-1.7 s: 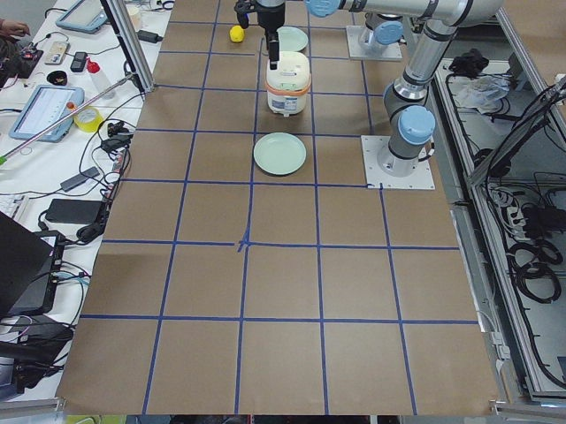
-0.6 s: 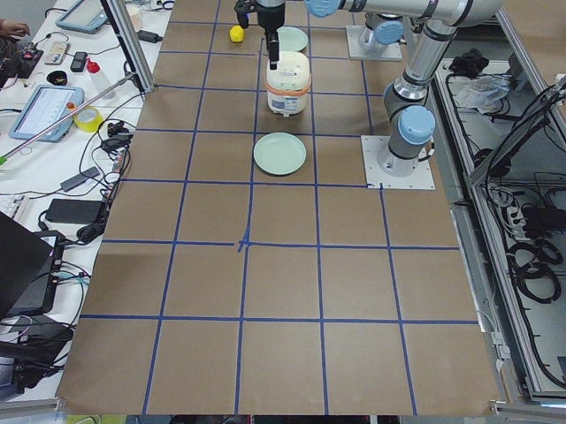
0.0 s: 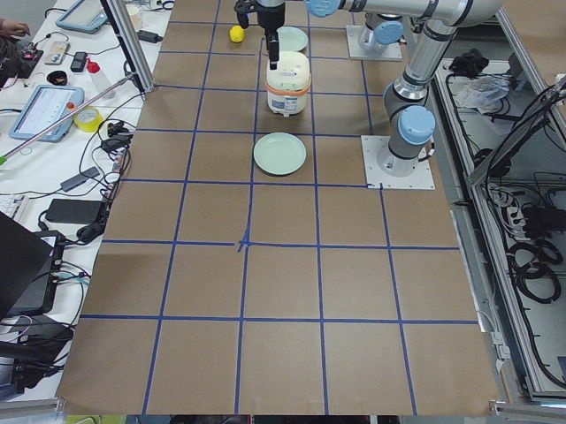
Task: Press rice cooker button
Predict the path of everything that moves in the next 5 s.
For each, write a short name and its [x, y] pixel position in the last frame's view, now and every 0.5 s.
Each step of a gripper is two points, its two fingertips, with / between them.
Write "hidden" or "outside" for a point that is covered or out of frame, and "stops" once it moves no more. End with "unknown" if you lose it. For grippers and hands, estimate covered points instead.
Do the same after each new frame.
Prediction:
right gripper: outside outside outside outside outside outside [283, 32]/[283, 30] [286, 40]/[286, 38] [288, 44]/[288, 43] [289, 47]/[289, 45] [290, 50]/[290, 48]

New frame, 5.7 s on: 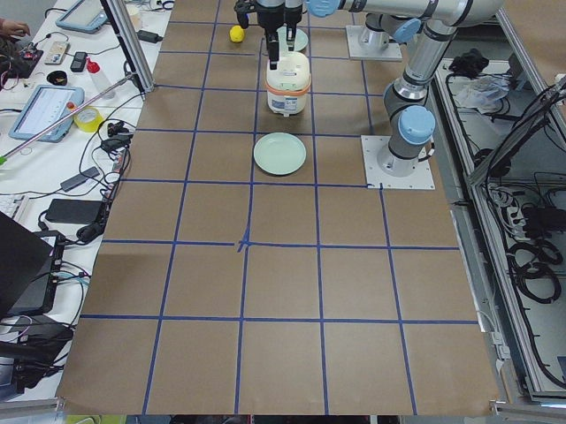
right gripper: [291, 50]/[291, 49] [292, 54]/[292, 52] [292, 54]/[292, 53] [292, 55]/[292, 53] [287, 41]/[287, 39] [281, 26]/[281, 25] [278, 18]/[278, 16] outside outside outside outside

